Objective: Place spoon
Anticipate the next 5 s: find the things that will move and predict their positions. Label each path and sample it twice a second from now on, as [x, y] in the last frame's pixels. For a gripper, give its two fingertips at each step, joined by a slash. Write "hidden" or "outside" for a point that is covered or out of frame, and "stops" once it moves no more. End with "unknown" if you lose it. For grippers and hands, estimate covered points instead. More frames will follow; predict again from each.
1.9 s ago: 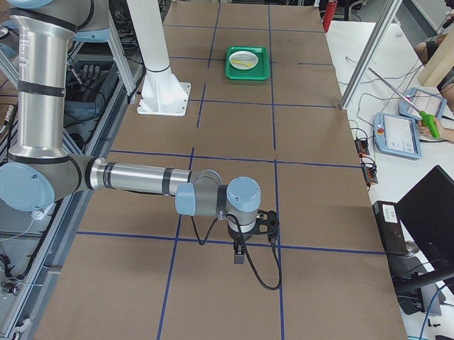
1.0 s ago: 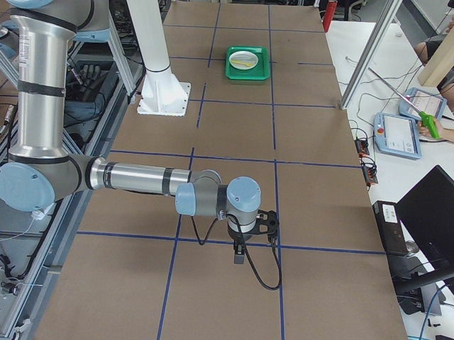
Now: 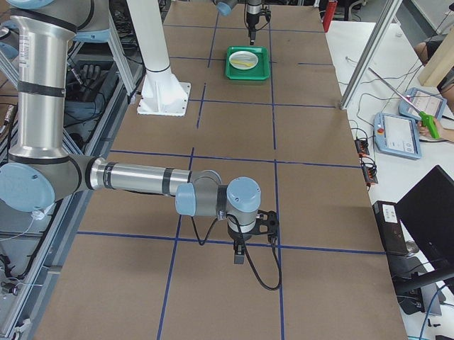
robot's left gripper: [249, 40]/[250, 47] [244, 55]/[246, 63] [244, 60]/[245, 67] [242, 63]/[243, 69] [242, 64]/[243, 70] [242, 65]/[243, 70] [242, 65]/[242, 69] [242, 66]/[242, 69] [242, 67]/[242, 68] [242, 66]/[242, 67] [243, 57]/[243, 58]

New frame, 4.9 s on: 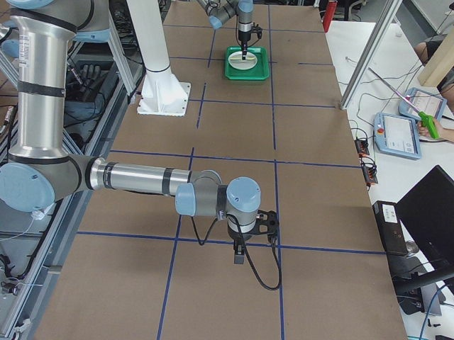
yellow plastic spoon: [243, 59] [245, 49] [245, 56] [245, 63] [245, 66] [244, 70] [244, 73] stops
robot's left gripper: [242, 61]/[242, 62] [245, 51]/[245, 52] [246, 58]/[246, 59] [245, 69]/[245, 70] [243, 73]/[244, 74] [243, 74]/[243, 75] [243, 73]/[243, 75] [244, 71]/[244, 73] [251, 55]/[251, 60] [266, 32]/[266, 39] [271, 13]/[268, 22]

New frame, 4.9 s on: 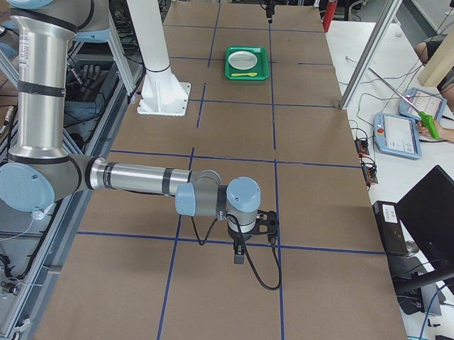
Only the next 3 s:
robot's left gripper: [271, 18]/[268, 26] outside/[264, 8] outside outside stops

